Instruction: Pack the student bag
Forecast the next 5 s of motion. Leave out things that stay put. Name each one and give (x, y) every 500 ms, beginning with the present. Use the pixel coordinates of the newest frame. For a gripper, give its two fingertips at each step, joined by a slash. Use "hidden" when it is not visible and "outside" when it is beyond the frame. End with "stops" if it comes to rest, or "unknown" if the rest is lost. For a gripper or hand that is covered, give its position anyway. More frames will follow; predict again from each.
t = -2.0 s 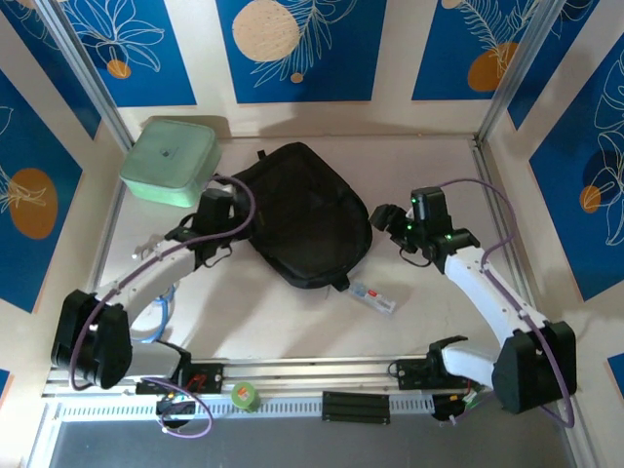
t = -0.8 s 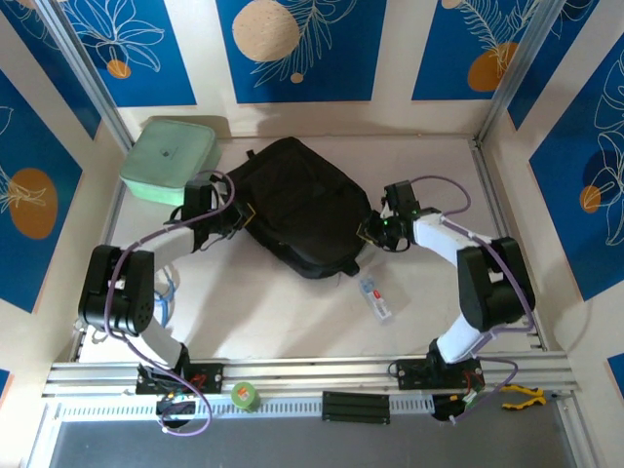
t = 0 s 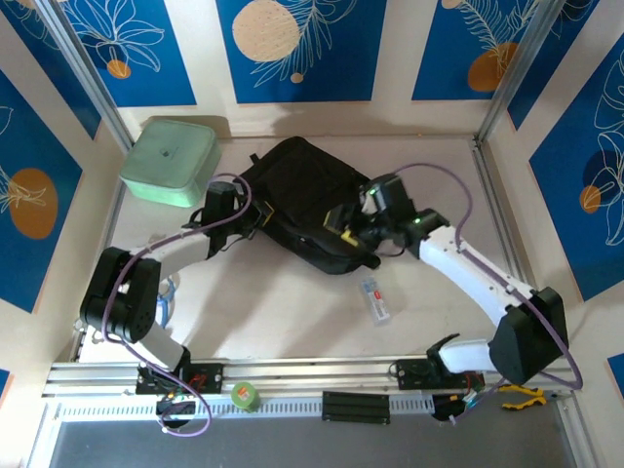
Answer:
black backpack: (306, 204) (312, 202) (314, 202) (315, 201) (316, 201) (318, 201) (323, 203) (325, 200) (313, 191) (303, 188) (302, 188)
robot's left gripper: (272, 212)/(272, 211) (275, 208)/(275, 208) (278, 208)/(278, 207) (280, 208)/(280, 208) (281, 207)/(281, 207) (281, 207)/(281, 207) (282, 208)/(283, 208) (280, 206)/(280, 206) (247, 205)/(258, 195) (249, 237)/(259, 222) (264, 224)/(270, 213)
robot's right gripper: (331, 223)/(346, 233) (288, 234)/(307, 248) (292, 227)/(310, 240) (299, 232)/(309, 239) (305, 238)/(316, 245) (314, 241)/(316, 242) (337, 254)/(338, 254) (358, 267)/(359, 267) (315, 248)/(316, 248) (274, 247)/(275, 247) (278, 253)/(278, 253)

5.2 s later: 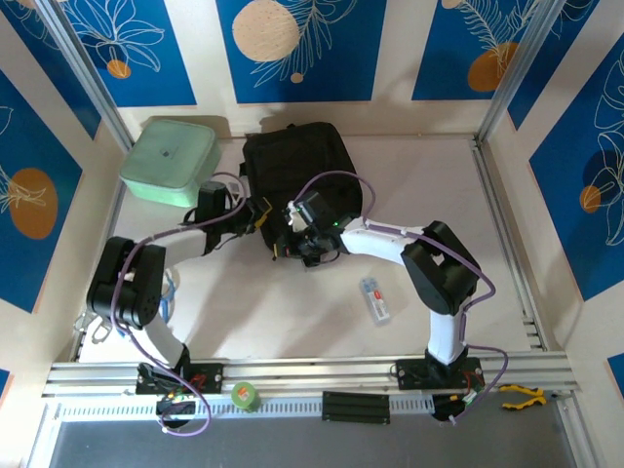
robot's left gripper: (266, 216)/(271, 208) (269, 221)/(271, 218) stops
robot's right gripper: (278, 253)/(278, 253) (281, 254)/(281, 254) (303, 253)/(303, 253) (324, 253)/(325, 254) (339, 246)/(340, 246) (347, 248)/(348, 248) (367, 240)/(368, 240) (334, 247)/(350, 248) (330, 249)/(338, 249) (326, 249)/(326, 249) (356, 240)/(357, 240)

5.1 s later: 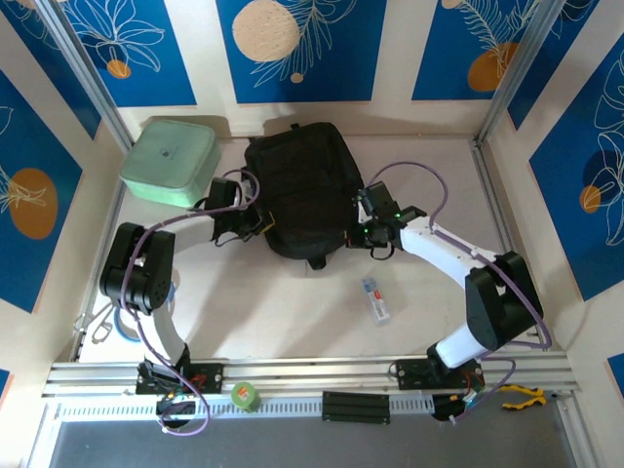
black backpack: (306, 190) (288, 196) (282, 195) (284, 196) (284, 197) (284, 197) (283, 197) (284, 198) (286, 199) (290, 201) (292, 208)
robot's left gripper: (272, 223)/(272, 222) (223, 208)/(240, 197) (221, 248)/(238, 233) (235, 243)/(240, 237) (240, 243)/(241, 242) (240, 243)/(241, 242) (234, 244)/(244, 239) (254, 231)/(275, 233) (293, 238)/(308, 243) (304, 251)/(307, 252) (310, 258)/(312, 259)
robot's right gripper: (351, 239)/(352, 239) (283, 256)/(284, 256) (259, 257)/(259, 257) (265, 264)/(265, 264) (311, 248)/(311, 248) (321, 233)/(323, 233) (328, 228)/(329, 228) (326, 222)/(327, 222) (326, 220)/(326, 220) (337, 216)/(338, 216) (349, 217)/(349, 217)

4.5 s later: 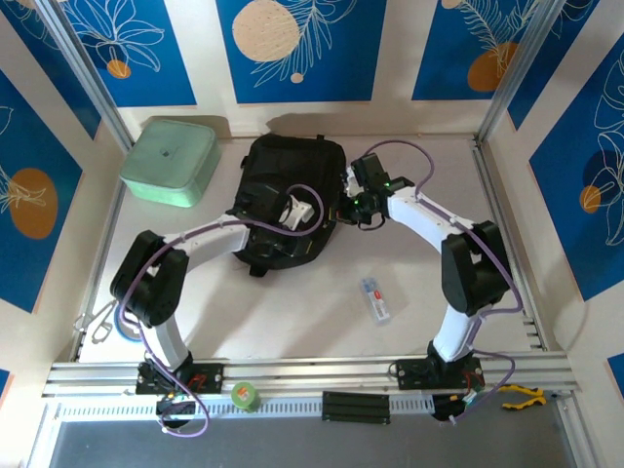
black backpack: (290, 201) (292, 206) (302, 230) (301, 230) (301, 230) (301, 230) (301, 230) (301, 230) (302, 230) (305, 227) (304, 223)
robot's left gripper: (304, 246)/(308, 248) (308, 254)/(310, 255) (316, 278)/(324, 283) (312, 209)/(331, 216) (318, 215)/(332, 225) (318, 216)/(330, 226) (323, 214)/(331, 219) (327, 215)/(327, 215) (319, 207)/(320, 207) (296, 206)/(296, 206) (252, 204)/(252, 204)
robot's right gripper: (334, 217)/(335, 217) (345, 211)/(345, 211) (364, 244)/(364, 244) (363, 210)/(382, 221) (357, 214)/(375, 226) (353, 217)/(370, 228) (351, 219)/(368, 230) (350, 225)/(367, 236) (353, 232)/(360, 236) (357, 230)/(358, 231) (355, 217)/(356, 217)

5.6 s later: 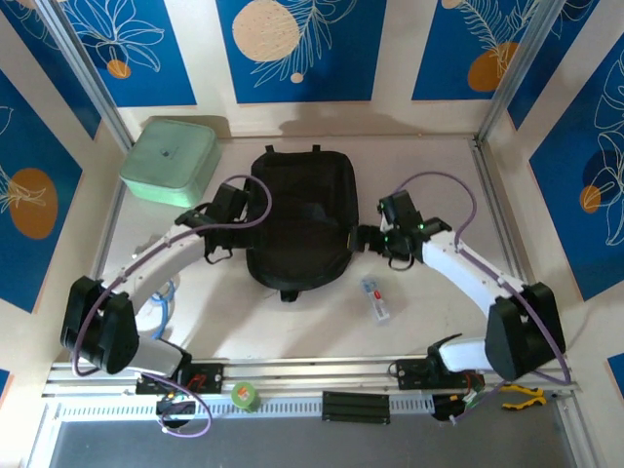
black backpack: (301, 218) (307, 219) (315, 219) (315, 219) (320, 223) (324, 227) (329, 230) (331, 230) (335, 231) stops
clear plastic case with red label: (375, 301) (375, 301) (376, 301) (379, 301) (384, 275) (388, 248) (390, 223) (369, 217) (353, 217) (348, 222) (353, 242)
robot's left gripper: (230, 235)/(257, 235) (273, 270)/(295, 268) (284, 263)/(310, 261) (295, 247)/(319, 247) (313, 268)/(334, 271) (350, 265)/(372, 272) (298, 219)/(315, 220) (316, 230)/(317, 230) (330, 236)/(331, 236) (335, 243)/(335, 243) (328, 242)/(330, 242)
robot's right gripper: (356, 243)/(387, 248) (362, 296)/(392, 299) (371, 308)/(393, 311) (377, 307)/(392, 309) (395, 265)/(408, 270) (395, 235)/(407, 241) (382, 232)/(394, 237) (361, 227)/(372, 231) (346, 229)/(357, 232) (342, 232)/(353, 234) (351, 255)/(363, 257)

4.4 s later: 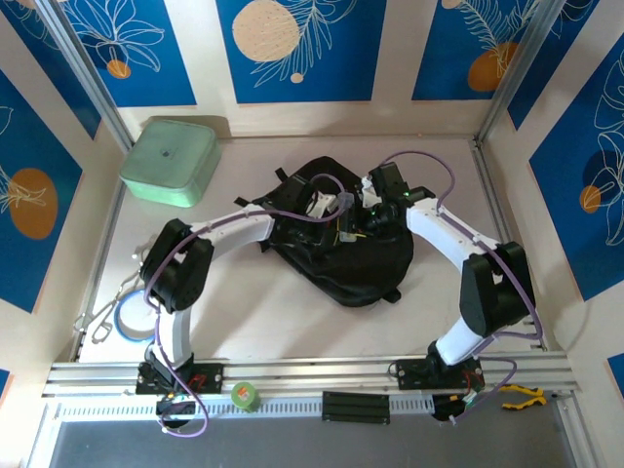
clear plastic case with red label: (347, 217) (353, 242) (354, 245) (359, 235) (350, 224) (349, 229) (352, 237) (354, 245) stops
robot's left gripper: (336, 242)/(336, 242) (329, 242)/(331, 242) (328, 229)/(333, 230) (334, 243)/(335, 243) (339, 248)/(339, 248) (331, 247)/(341, 250) (319, 235)/(331, 239) (312, 230)/(328, 239) (312, 230)/(327, 240) (318, 232)/(321, 234) (321, 228)/(322, 228)
robot's right gripper: (342, 229)/(353, 231) (349, 251)/(361, 253) (351, 256)/(363, 258) (354, 248)/(366, 250) (346, 235)/(356, 238) (345, 241)/(356, 243) (346, 246)/(357, 248) (351, 257)/(362, 259) stops

